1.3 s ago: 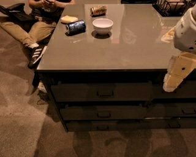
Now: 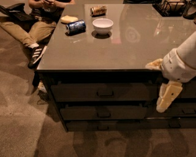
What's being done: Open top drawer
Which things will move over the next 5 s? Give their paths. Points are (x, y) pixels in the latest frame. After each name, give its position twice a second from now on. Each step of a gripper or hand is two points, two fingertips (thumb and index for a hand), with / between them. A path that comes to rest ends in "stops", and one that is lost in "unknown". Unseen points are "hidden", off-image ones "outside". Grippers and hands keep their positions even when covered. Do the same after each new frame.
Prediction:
dark gray drawer with metal handle: (104, 90) (104, 90) (104, 90) (104, 90) (104, 90) (104, 90) (104, 90) (104, 91) (104, 96) (105, 102) (105, 103)
white robot gripper with yellow fingers: (146, 67)/(160, 111) (141, 74)/(156, 116) (137, 78)/(151, 118) (135, 78)/(146, 116) (133, 78)/(141, 113) (130, 79)/(137, 111) (129, 80)/(133, 109) (129, 83)/(130, 107) (130, 94)/(132, 110) (132, 106)/(133, 114) (132, 109)/(133, 116)
human hand on the left: (46, 1)/(50, 3) (45, 1)/(48, 3) (41, 1)/(44, 4) (44, 0)/(47, 3) (46, 0)/(50, 2) (46, 0)/(49, 2) (43, 0)/(47, 1) stops

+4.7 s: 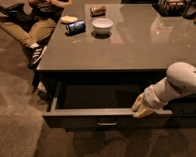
dark gray drawer with metal handle: (105, 104) (105, 103) (105, 103) (105, 103) (106, 104) (106, 104) (106, 105) (106, 107) (107, 112) (106, 110) (106, 110)
white robot gripper with yellow fingers: (133, 109)/(134, 116) (132, 109)/(133, 115) (131, 109)/(133, 115) (131, 107)/(133, 117) (130, 102)/(136, 124) (130, 97)/(140, 131) (130, 103)/(137, 129) (131, 112)/(133, 127) (134, 121)/(136, 134) (133, 108)/(142, 144) (135, 104)/(145, 146)

